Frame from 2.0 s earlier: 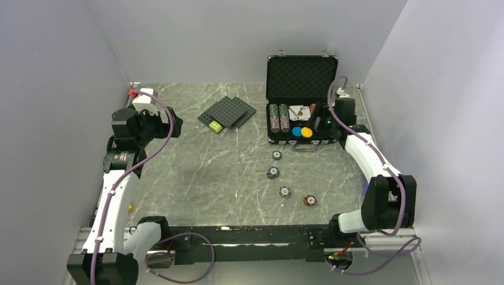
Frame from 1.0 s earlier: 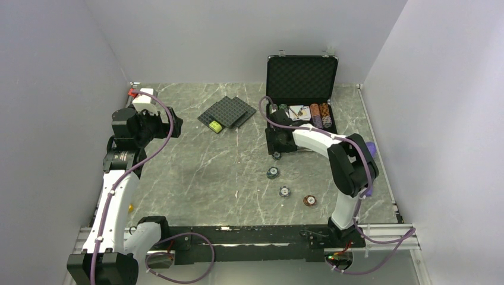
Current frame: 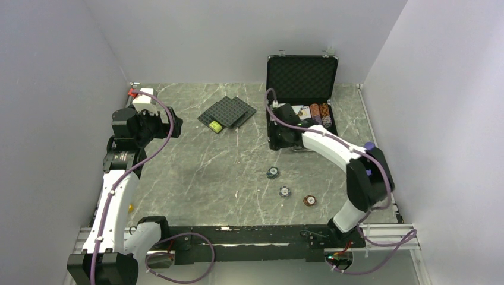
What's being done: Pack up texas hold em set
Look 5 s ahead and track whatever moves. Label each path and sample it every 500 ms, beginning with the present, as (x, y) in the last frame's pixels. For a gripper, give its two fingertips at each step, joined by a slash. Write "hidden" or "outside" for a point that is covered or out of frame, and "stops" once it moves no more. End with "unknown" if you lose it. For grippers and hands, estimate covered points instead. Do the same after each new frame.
robot's right gripper: (272, 146)/(280, 145) (316, 127)/(325, 129) (326, 126)/(335, 128) (328, 123)/(336, 125) (326, 120)/(334, 121) (323, 121)/(335, 123) (322, 121)/(337, 126) (324, 129)/(335, 132) (324, 132)/(333, 135) (323, 133)/(330, 135) (324, 133)/(327, 134)

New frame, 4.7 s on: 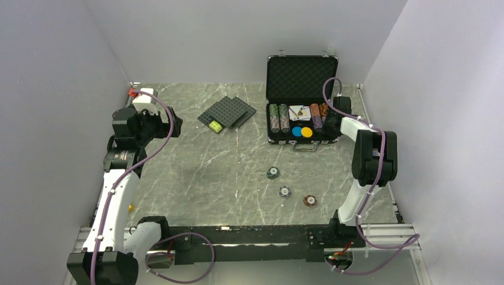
robot's right gripper: (324, 133)/(327, 134) (323, 132)/(328, 134) (327, 128)/(333, 132) (333, 118)/(338, 123) (331, 125)/(340, 133) (331, 130)/(338, 135) (327, 130)/(333, 134) (328, 130)/(333, 134) (328, 124)/(332, 129) (328, 121)/(332, 125) (328, 119)/(335, 126)

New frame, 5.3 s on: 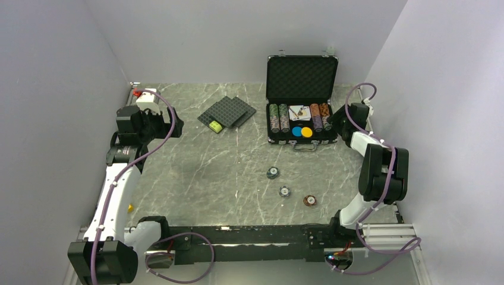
robot's left gripper: (160, 121)/(183, 122) (160, 121)/(183, 122) (160, 121)/(183, 122) (160, 121)/(183, 122) (161, 121)/(184, 122) (195, 128)/(216, 136) (204, 137)/(223, 145) stops
robot's right gripper: (329, 118)/(336, 126) (324, 123)/(331, 131) (323, 118)/(330, 127) (322, 118)/(330, 128) (328, 115)/(339, 127) (303, 130)/(318, 135) (269, 171)/(285, 165) (265, 179)/(279, 169) (267, 178)/(278, 170) (269, 177)/(276, 172) (263, 179)/(278, 168)

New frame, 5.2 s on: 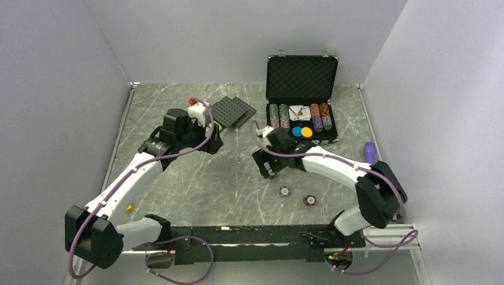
robot's left gripper: (204, 136)/(223, 143) (241, 148)/(257, 162) (265, 165)/(277, 180) (266, 167)/(276, 180) (267, 168)/(275, 180) (273, 171)/(276, 177) (270, 167)/(274, 174) (267, 173)/(269, 182) stops
robot's right gripper: (262, 172)/(278, 162) (293, 151)/(312, 152) (302, 149)/(320, 152) (303, 148)/(322, 151) (303, 148)/(322, 152) (304, 149)/(322, 153) (302, 151)/(319, 155) (286, 164)/(295, 168) (273, 171)/(277, 173) (269, 174)/(272, 175) (268, 175)/(268, 175)

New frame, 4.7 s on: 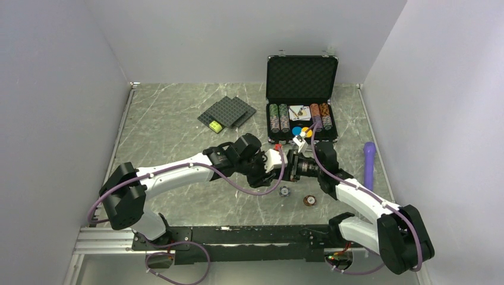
robot's left gripper: (268, 176)/(270, 185) (266, 169)/(270, 189) (235, 131)/(248, 149) (229, 129)/(244, 143) (229, 129)/(244, 143) (228, 129)/(243, 142) (228, 129)/(244, 142) (228, 130)/(244, 142) (228, 130)/(244, 142) (228, 130)/(243, 142) (223, 128)/(240, 138)
robot's right gripper: (267, 175)/(270, 176) (269, 174)/(269, 174) (283, 140)/(284, 139) (280, 129)/(280, 129) (273, 134)/(273, 133) (273, 133)/(273, 132) (271, 136)/(274, 129) (275, 134)/(278, 127) stops

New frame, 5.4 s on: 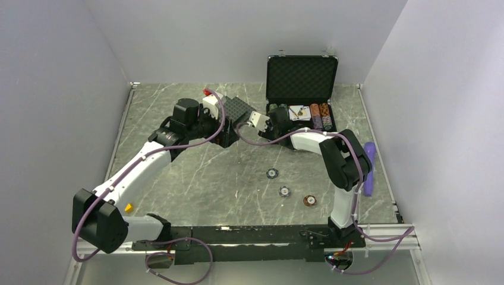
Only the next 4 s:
robot's left gripper: (222, 127)/(239, 137) (222, 127)/(239, 137) (217, 125)/(235, 136) (253, 150)/(268, 164) (268, 160)/(281, 173) (270, 165)/(281, 176) (268, 166)/(278, 177) stops
robot's right gripper: (274, 133)/(278, 124) (271, 130)/(277, 119) (277, 130)/(289, 118) (293, 129)/(308, 124) (298, 135)/(314, 131) (301, 137)/(317, 134) stops

